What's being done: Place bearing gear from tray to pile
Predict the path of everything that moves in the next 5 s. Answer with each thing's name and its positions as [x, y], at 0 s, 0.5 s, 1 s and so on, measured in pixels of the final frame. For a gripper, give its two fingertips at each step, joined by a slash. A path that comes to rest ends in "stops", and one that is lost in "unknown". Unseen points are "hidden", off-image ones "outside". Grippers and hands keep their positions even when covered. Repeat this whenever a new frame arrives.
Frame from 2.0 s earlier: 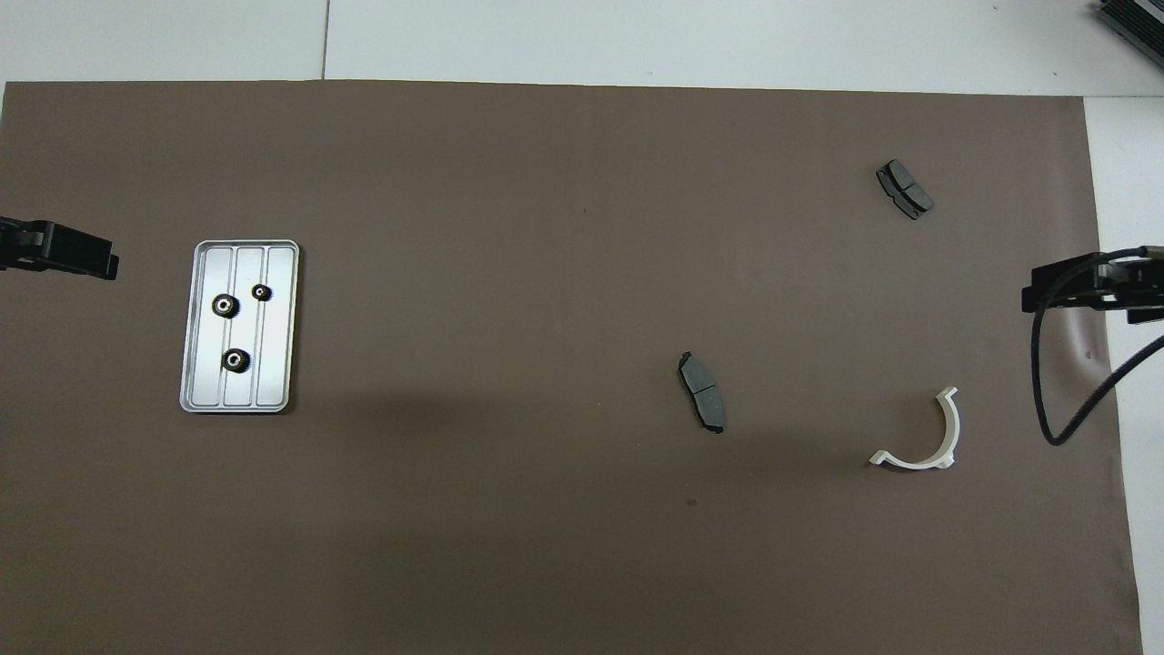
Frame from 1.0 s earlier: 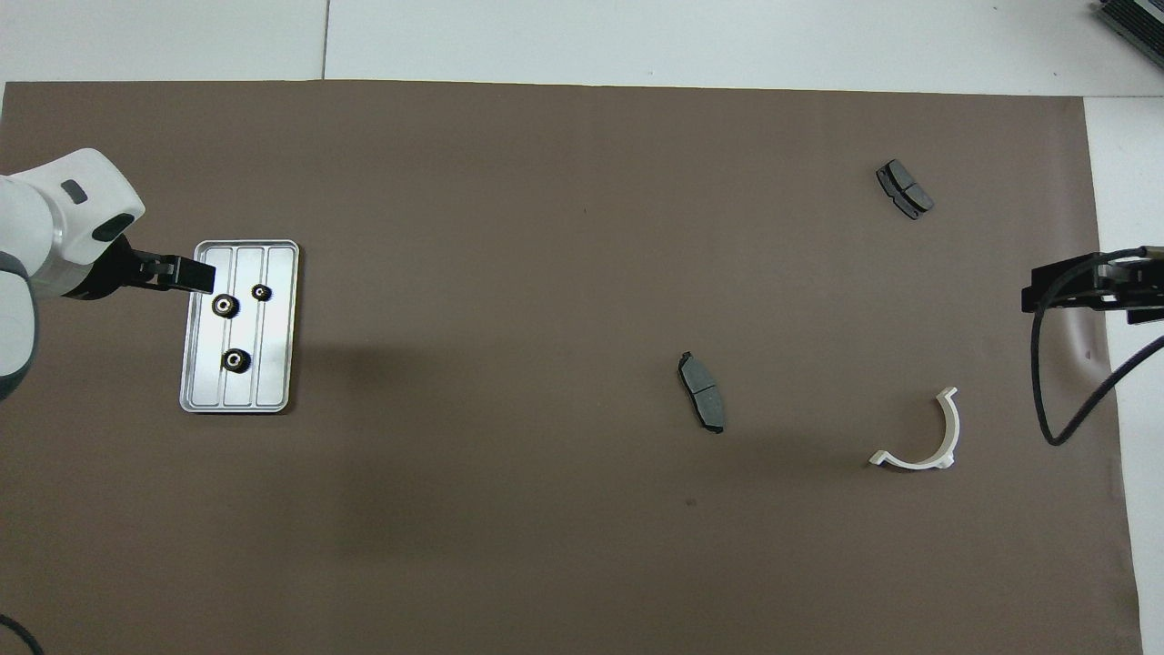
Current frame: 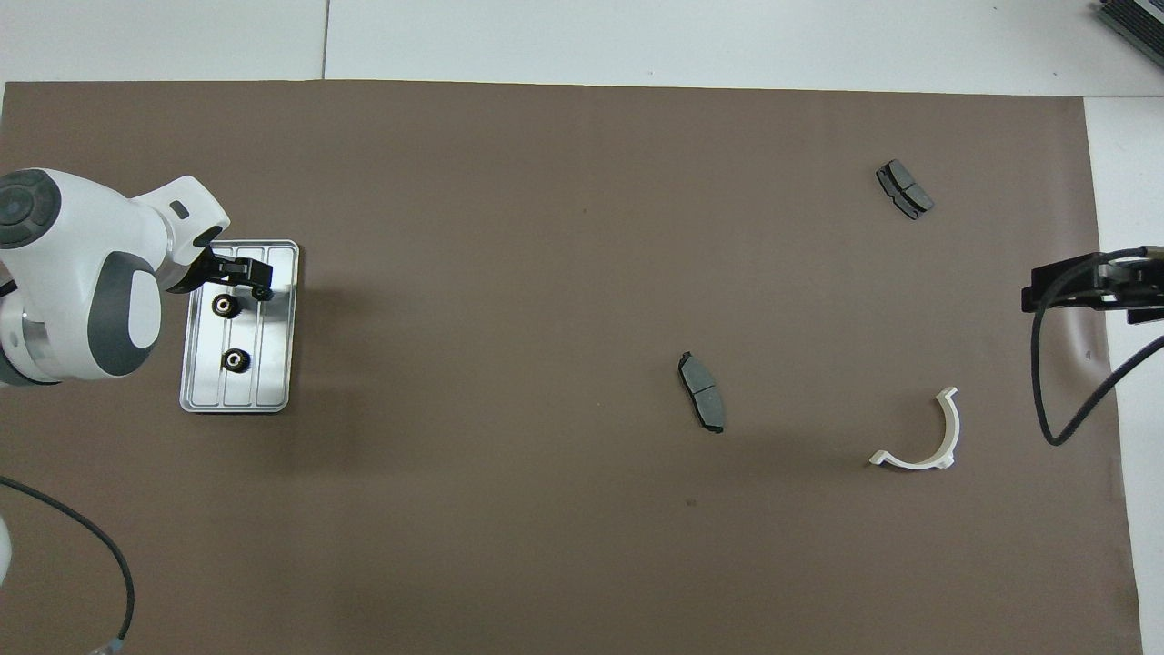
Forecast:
small black bearing gear: [262, 291] [262, 291] [262, 291] [262, 291] [268, 280] [316, 254] [364, 247] hidden hidden [582, 348] hidden
robot's left gripper: [263, 285]/[208, 281] [270, 287]/[221, 283] [267, 286]/[235, 283] [262, 284]/[246, 283] [260, 280]/[243, 279] [369, 259]/[351, 260] [520, 300]/[502, 301] [582, 329]/[551, 327] [526, 287]/[466, 292] [293, 236]/[231, 250] [237, 281]/[185, 293]
robot's right gripper: [1131, 311]/[1032, 300] [1131, 311]/[1032, 300] [1131, 311]/[1032, 300] [1131, 311]/[1032, 300] [1131, 311]/[1032, 300] [1131, 311]/[1032, 300] [1130, 311]/[1031, 301] [1056, 282]/[962, 277] [876, 268]/[796, 258] [715, 290]/[643, 281] [623, 330]/[559, 325]

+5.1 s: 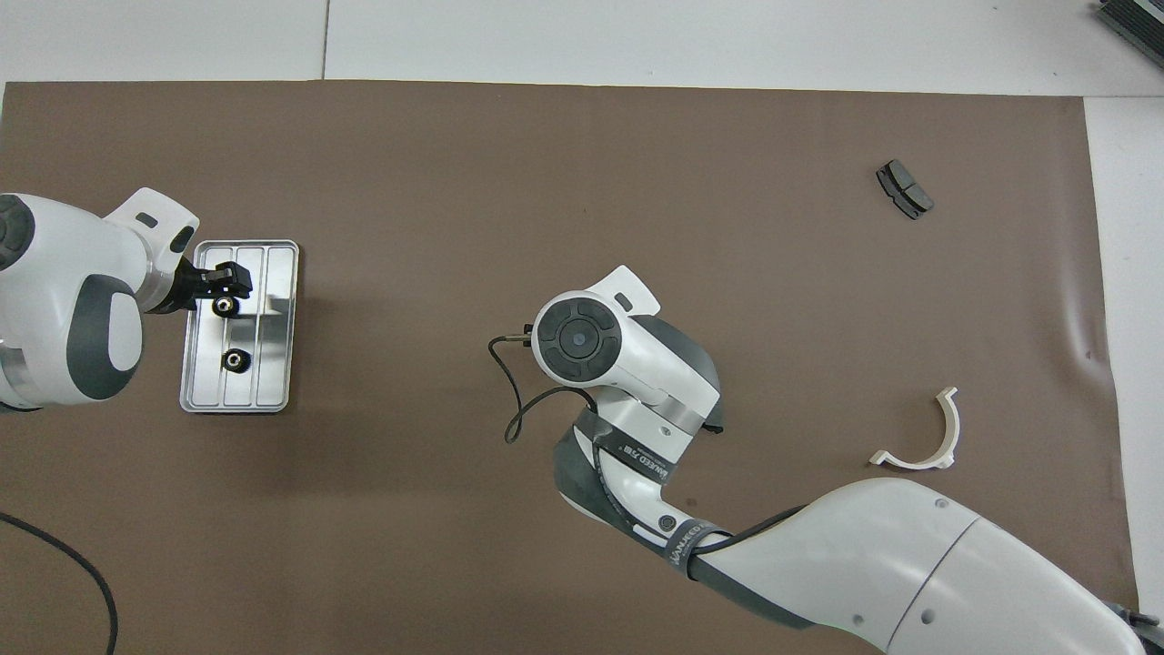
black bearing gear with bright hub: [226, 306] [226, 306] [226, 306] [226, 306] [230, 292] [415, 289] [557, 333] hidden [558, 337] stops
robot's left gripper: [240, 287]/[191, 298] [245, 296]/[201, 306] [242, 303]/[207, 311] [238, 303]/[214, 309] [233, 278]/[208, 283] [402, 284]/[377, 286] [535, 326]/[511, 323] [577, 338]/[541, 333] [523, 310]/[456, 309] [323, 284]/[252, 295] [262, 327]/[195, 344]
robot's right gripper: [616, 337]/[554, 333] [610, 351]/[551, 348] [600, 349]/[559, 347] [586, 346]/[571, 346] [601, 311]/[584, 308] [788, 246]/[769, 244] [873, 238]/[857, 236] [837, 215]/[823, 213] [833, 223]/[813, 219] [859, 211]/[795, 205] [709, 273]/[638, 265]

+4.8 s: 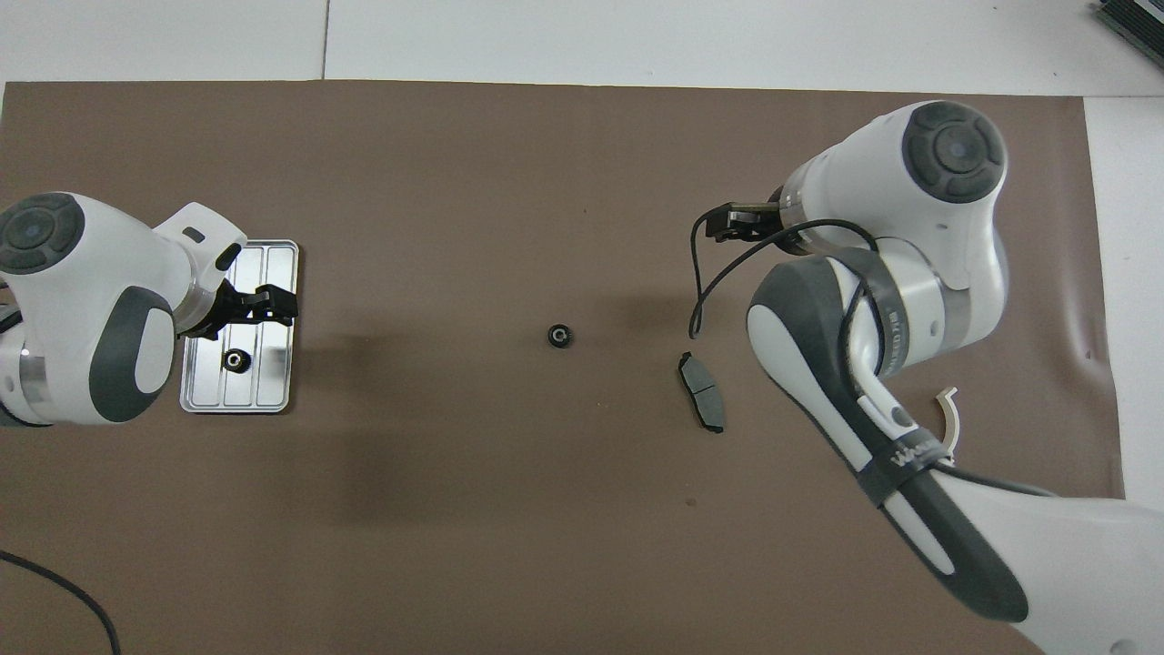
black bearing gear: [235, 360] [235, 360] [235, 360] [235, 360] [235, 360] [235, 360] [238, 357] [244, 313] [376, 293] [527, 329] hidden
robot's left gripper: [281, 316]/[213, 330] [254, 339]/[189, 359] [253, 350]/[205, 365] [249, 353]/[214, 363] [246, 353]/[219, 362] [246, 352]/[222, 360] [246, 350]/[223, 357] [248, 314]/[224, 320] [369, 299]/[345, 305] [517, 324]/[493, 324] [580, 339]/[535, 336]
robot's right gripper: [787, 239]/[717, 234] [651, 301]/[581, 293] [596, 331]/[533, 329] [582, 329]/[536, 328] [577, 330]/[535, 330] [569, 331]/[546, 331] [590, 315]/[566, 314] [728, 257]/[701, 255] [875, 253]/[849, 255] [892, 268]/[869, 271] [904, 269]/[871, 274]

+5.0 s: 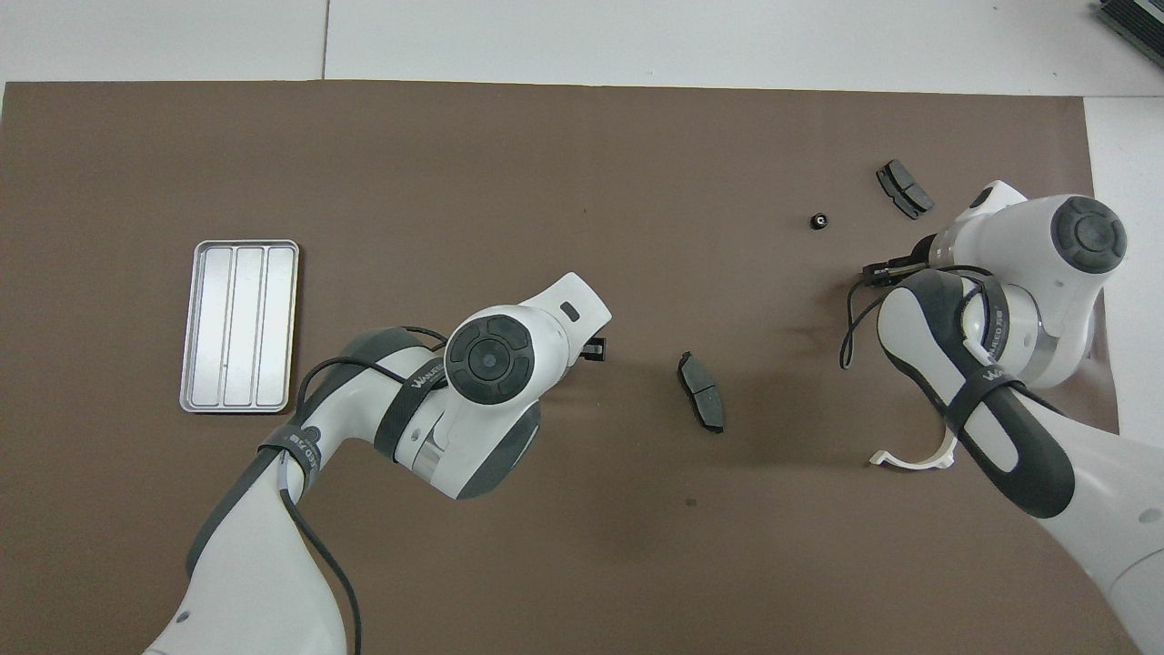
robot's left gripper: [580, 339]/[535, 336] [432, 256]/[356, 263] [195, 251]/[107, 266] [175, 262]/[82, 272] [188, 258]/[97, 265] [189, 251]/[98, 257] [188, 243]/[97, 249] [187, 235]/[96, 241] stops
robot's right gripper: [904, 269]/[871, 274] [894, 254]/[831, 256] [736, 279]/[668, 270] [612, 318]/[548, 305] [585, 328]/[524, 320] [584, 347]/[523, 341] [582, 346]/[521, 341] [576, 342]/[524, 338] [573, 336]/[527, 333] [564, 330]/[541, 328] [658, 275]/[632, 272]

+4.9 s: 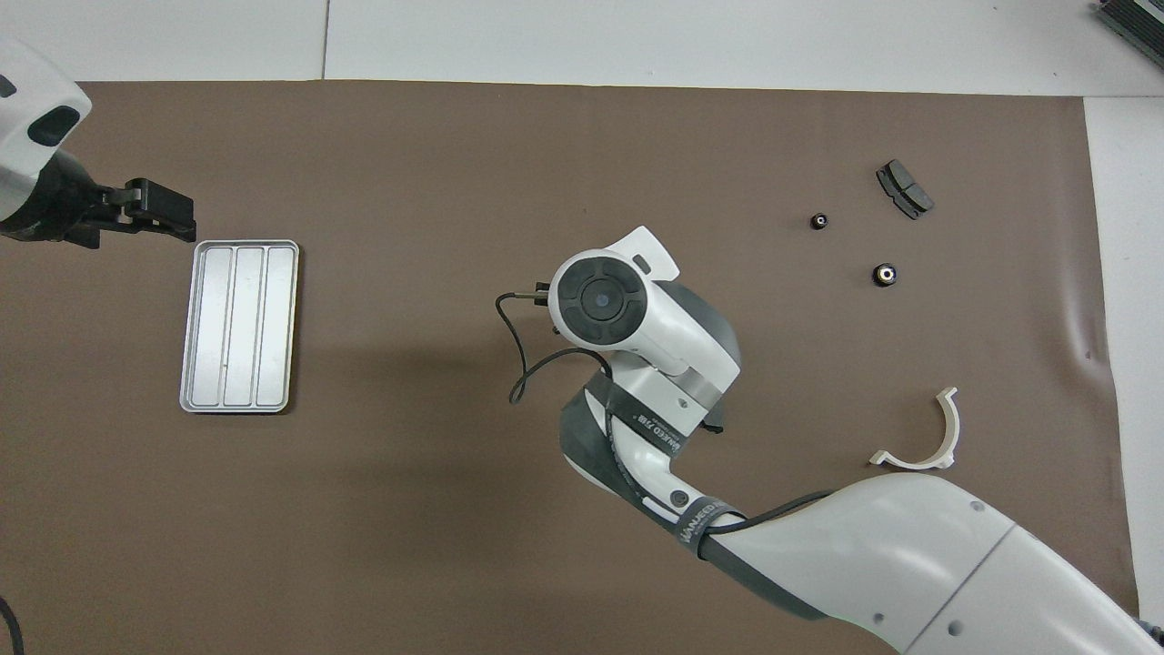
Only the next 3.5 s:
robot's right gripper: [606, 298]/[582, 294] [803, 272]/[776, 273] [848, 310]/[823, 313] [839, 321]/[815, 323] [866, 299]/[807, 303] [975, 251]/[897, 248] [1122, 283]/[1025, 271] [1141, 304]/[1043, 289]

